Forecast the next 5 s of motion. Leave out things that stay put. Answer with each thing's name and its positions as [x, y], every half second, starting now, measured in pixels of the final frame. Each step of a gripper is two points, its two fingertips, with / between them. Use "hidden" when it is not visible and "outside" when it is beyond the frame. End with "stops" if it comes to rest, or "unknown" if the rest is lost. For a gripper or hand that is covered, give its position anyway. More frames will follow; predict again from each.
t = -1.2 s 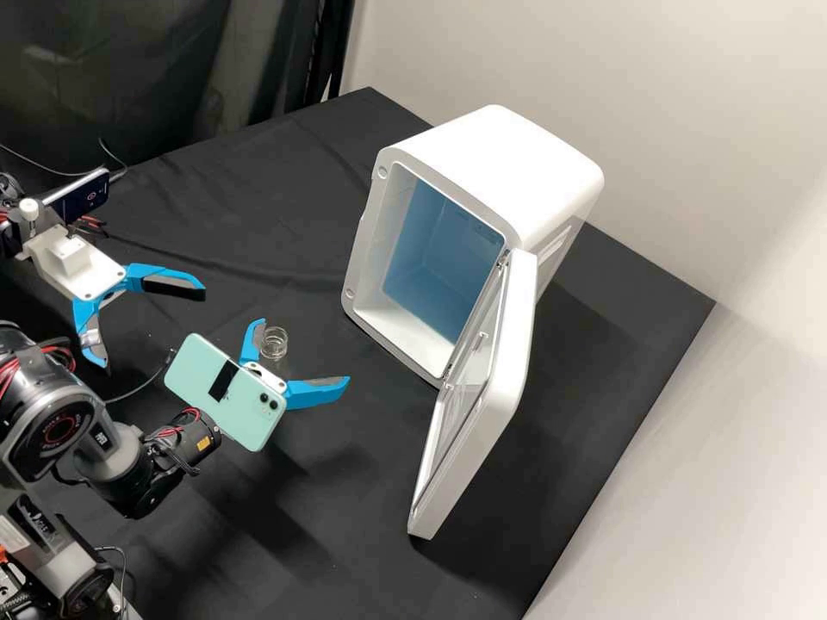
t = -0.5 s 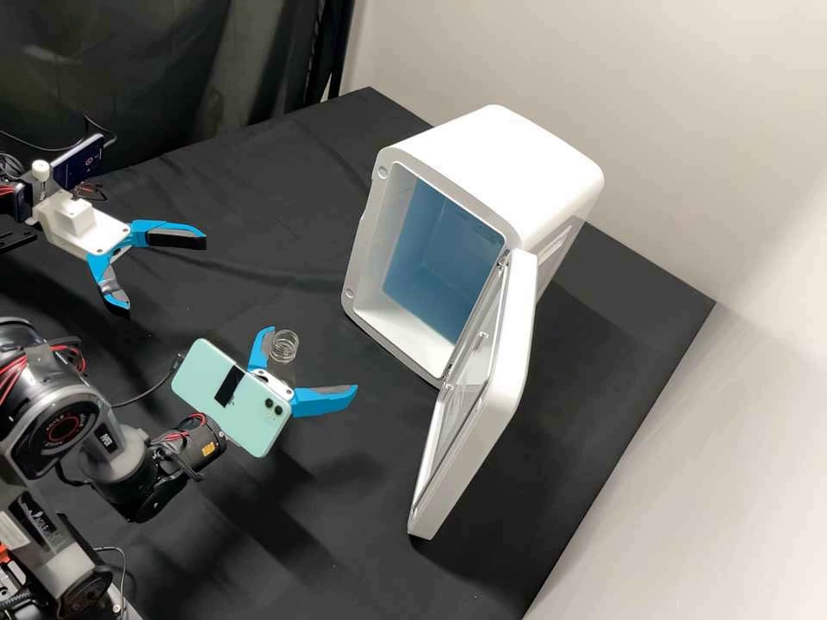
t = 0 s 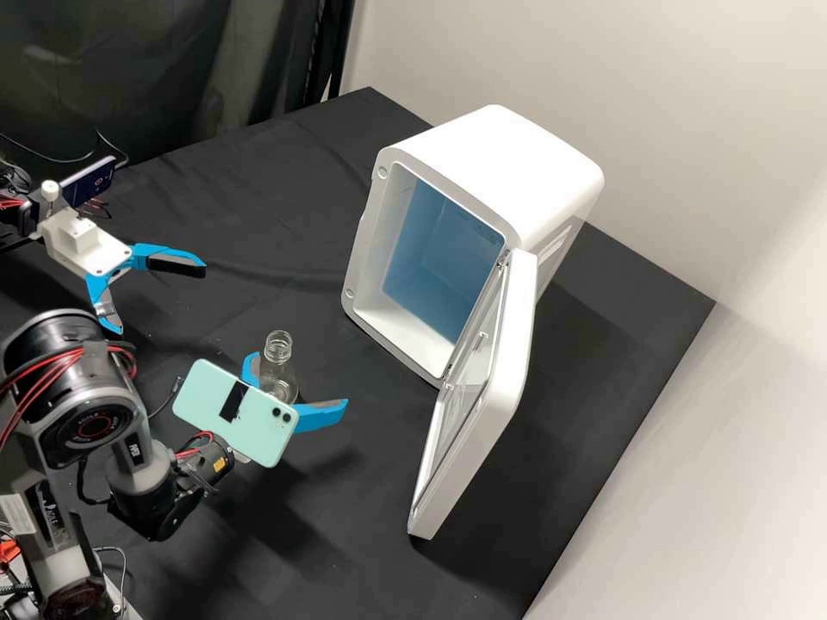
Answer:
robot's left gripper: [112, 324]/[195, 264] [106, 333]/[192, 273] [103, 334]/[191, 274] [102, 335]/[190, 275] [96, 335]/[187, 276] [96, 335]/[186, 276] [95, 336]/[186, 277] [89, 339]/[182, 280] stops
robot's right gripper: [300, 406] [272, 454] [265, 460] [255, 466] [248, 475] [257, 471] [269, 486] [272, 479] [309, 441] [316, 438] [312, 427]

